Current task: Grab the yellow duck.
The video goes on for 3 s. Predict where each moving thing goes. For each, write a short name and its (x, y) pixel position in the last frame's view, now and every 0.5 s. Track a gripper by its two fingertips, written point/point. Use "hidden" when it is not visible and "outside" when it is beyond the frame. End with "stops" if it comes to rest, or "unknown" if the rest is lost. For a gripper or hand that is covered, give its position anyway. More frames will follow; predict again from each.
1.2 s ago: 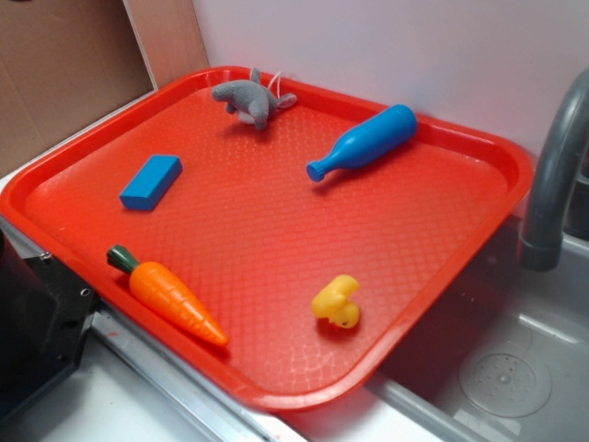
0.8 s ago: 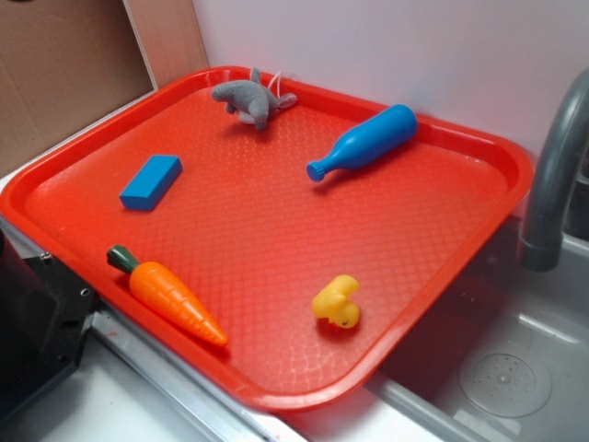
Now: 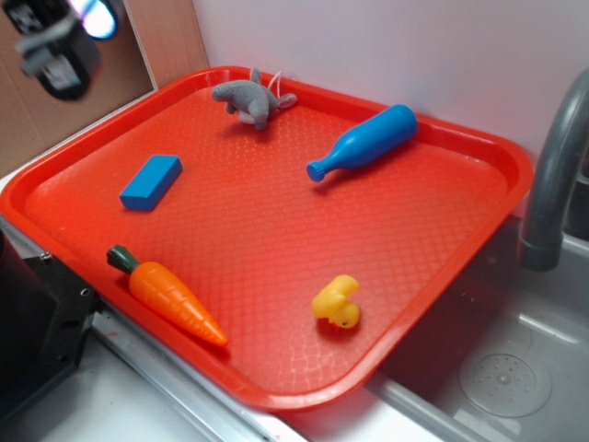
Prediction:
yellow rubber duck: (337, 302) (337, 302) (337, 302) (337, 305) (338, 313) (340, 320) (305, 243)
robot's right gripper: (130, 41)/(112, 85) (230, 114)/(193, 171) (300, 180)/(251, 239) (354, 264)/(302, 326) (371, 294)/(328, 361) (366, 306)/(340, 352) (318, 221)/(305, 263)

